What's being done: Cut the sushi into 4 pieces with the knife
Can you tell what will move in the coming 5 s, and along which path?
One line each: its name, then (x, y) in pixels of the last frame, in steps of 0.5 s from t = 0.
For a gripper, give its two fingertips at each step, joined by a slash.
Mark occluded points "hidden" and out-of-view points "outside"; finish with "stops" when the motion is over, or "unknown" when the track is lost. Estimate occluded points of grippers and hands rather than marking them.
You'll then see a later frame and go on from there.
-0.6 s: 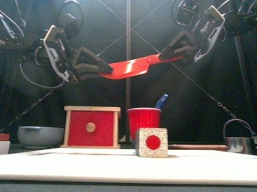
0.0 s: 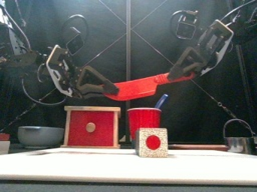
red plastic knife: (143, 87) (146, 99) (150, 112) (151, 115) (152, 117) (153, 126) (154, 134) (154, 139) (150, 126) (151, 102) (153, 114)
robot's left gripper: (105, 92)/(105, 91) (106, 104)/(105, 103) (107, 110)/(107, 109) (107, 114)/(106, 113) (107, 116)/(107, 116) (104, 129)/(104, 128) (105, 136)/(105, 135) (104, 144)/(103, 144) (108, 129)/(108, 129) (104, 102)/(104, 101) (104, 120)/(103, 119)
robot's right gripper: (169, 73)/(168, 74) (174, 99)/(173, 100) (175, 105)/(174, 106) (176, 111)/(175, 112) (177, 115)/(176, 115) (176, 115)/(175, 116) (177, 122)/(176, 122) (178, 135)/(178, 136) (174, 123)/(173, 124) (181, 99)/(180, 100) (183, 108)/(182, 109)

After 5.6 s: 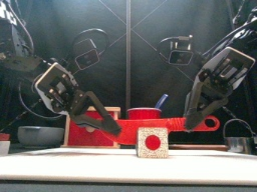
red plastic knife: (154, 129) (155, 134) (156, 139) (156, 124) (155, 105) (156, 111) (158, 114) (160, 129) (162, 140) (165, 141) (169, 141)
toy sushi roll: (152, 143) (152, 143) (152, 143) (152, 143) (152, 143) (152, 143) (153, 143) (153, 143) (153, 144) (154, 145) (158, 145)
robot's left gripper: (102, 132)/(101, 132) (95, 155)/(95, 155) (101, 153)/(100, 153) (106, 139)/(106, 139) (104, 107)/(103, 106) (103, 117)/(102, 116) (103, 120)/(102, 119) (100, 127)/(99, 127) (94, 158)/(92, 158) (90, 159)/(89, 160) (93, 157)/(90, 158)
robot's right gripper: (185, 120)/(184, 120) (185, 136)/(184, 137) (181, 136)/(180, 136) (175, 127)/(175, 127) (181, 99)/(180, 100) (183, 100)/(182, 101) (185, 107)/(183, 107) (185, 114)/(184, 115) (189, 135)/(188, 135) (193, 136)/(192, 136) (196, 134)/(194, 135)

